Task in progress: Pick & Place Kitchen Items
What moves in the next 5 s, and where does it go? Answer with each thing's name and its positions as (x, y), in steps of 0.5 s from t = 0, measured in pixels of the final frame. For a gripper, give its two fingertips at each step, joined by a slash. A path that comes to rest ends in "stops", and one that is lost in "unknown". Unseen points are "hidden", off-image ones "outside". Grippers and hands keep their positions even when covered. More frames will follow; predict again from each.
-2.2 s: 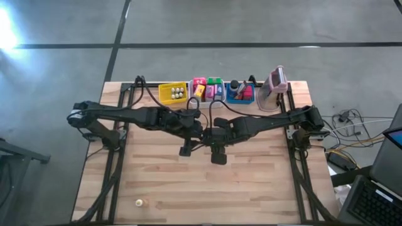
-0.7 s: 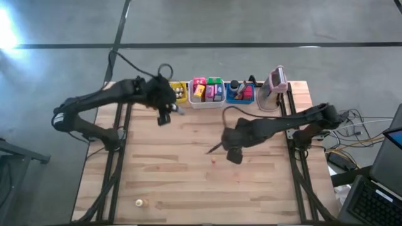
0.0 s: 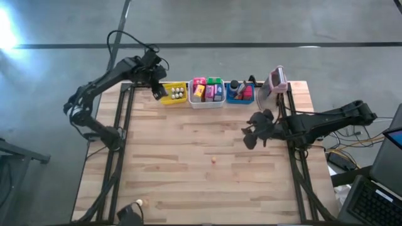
robot's left gripper: (159, 86)/(162, 90) (161, 85)/(163, 88) (163, 83)/(166, 87) (164, 85)/(166, 88) (165, 85)/(167, 88) (163, 85)/(167, 89) (162, 80)/(166, 86) (152, 74)/(157, 79) (151, 78)/(156, 84) (158, 106)/(159, 113) (163, 119)/(164, 125)
robot's right gripper: (241, 129)/(245, 123) (243, 128)/(248, 123) (244, 128)/(248, 123) (245, 127)/(247, 123) (244, 127)/(248, 122) (244, 127)/(248, 122) (244, 127)/(248, 122) (250, 111)/(253, 108) (261, 96)/(264, 95) (256, 99)/(259, 98) (241, 110)/(245, 106)

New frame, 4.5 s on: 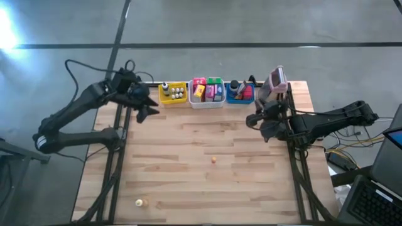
robot's left gripper: (158, 106)/(159, 113) (163, 119)/(164, 125) (167, 123)/(167, 130) (171, 125)/(171, 132) (174, 124)/(174, 131) (177, 121)/(177, 128) (177, 119)/(178, 126) (178, 119)/(178, 126) (177, 119)/(178, 126) (177, 119)/(178, 126) (177, 123)/(177, 129)
robot's right gripper: (256, 99)/(259, 98) (241, 110)/(245, 106) (234, 120)/(237, 116) (229, 144)/(231, 139) (229, 162)/(231, 158) (221, 171)/(224, 165) (213, 169)/(216, 164) (213, 167)/(217, 162) (212, 162)/(216, 158) (213, 161)/(215, 158) (212, 166)/(213, 164)

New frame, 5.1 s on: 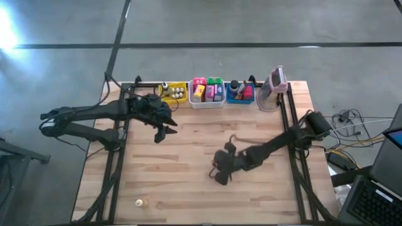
small orange bottle: (214, 163) (221, 151) (224, 149) (225, 148) hidden hidden hidden hidden hidden hidden hidden
robot's left gripper: (177, 125)/(177, 132) (195, 131)/(194, 137) (214, 138)/(211, 148) (222, 138)/(219, 148) (223, 135)/(224, 144) (211, 128)/(214, 137) (219, 125)/(223, 131) (220, 118)/(225, 125) (218, 118)/(223, 124) (220, 125)/(220, 134) (224, 122)/(222, 133)
robot's right gripper: (212, 166)/(213, 164) (224, 157)/(224, 155) (227, 153)/(227, 151) (226, 152)/(227, 149) (227, 148)/(228, 146) (229, 142)/(230, 140) (230, 133)/(231, 131) (236, 129)/(236, 127) (235, 124)/(235, 121) (230, 133)/(230, 129) (230, 136)/(230, 133)

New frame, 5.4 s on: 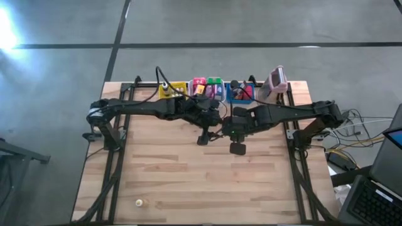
small orange bottle: hidden hidden hidden hidden hidden (212, 127) (188, 110) (172, 90) (171, 90) hidden hidden
robot's left gripper: (225, 125)/(222, 137) (226, 126)/(223, 137) (225, 129)/(223, 136) (225, 128)/(224, 134) (226, 128)/(225, 133) (215, 127)/(214, 131) (188, 106)/(188, 109) (170, 90)/(172, 93) (171, 89)/(173, 91) (179, 88)/(180, 90) (181, 91)/(182, 93)
robot's right gripper: (230, 135)/(230, 133) (229, 136)/(229, 132) (229, 136)/(229, 132) (229, 135)/(229, 132) (229, 135)/(229, 133) (230, 137)/(232, 128) (245, 137)/(248, 130) (245, 129)/(248, 125) stops

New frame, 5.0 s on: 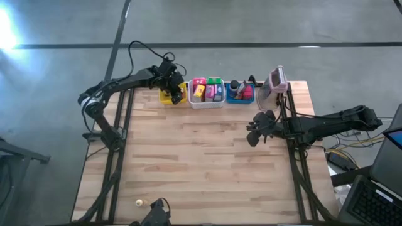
robot's left gripper: (181, 91)/(182, 93) (181, 92)/(183, 95) (181, 94)/(183, 96) (182, 95)/(183, 98) (182, 95)/(183, 99) (184, 86)/(186, 91) (180, 84)/(182, 90) (164, 100)/(166, 105) (153, 107)/(155, 112) (150, 121)/(152, 126) (148, 141)/(148, 146)
robot's right gripper: (246, 126)/(248, 124) (246, 127)/(248, 123) (246, 127)/(248, 124) (246, 126)/(248, 124) (246, 126)/(248, 124) (245, 127)/(248, 123) (248, 125)/(248, 125) (270, 118)/(270, 118) (292, 114)/(292, 114) (297, 112)/(297, 112) (297, 112)/(297, 112)

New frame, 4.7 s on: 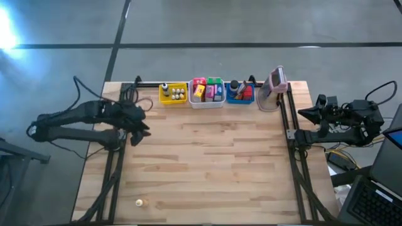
robot's left gripper: (149, 129)/(150, 134) (145, 151)/(146, 156) (142, 166)/(143, 170) (140, 173)/(141, 177) (142, 172)/(144, 177) (136, 178)/(139, 182) (133, 193)/(139, 201) (136, 199)/(142, 207) stops

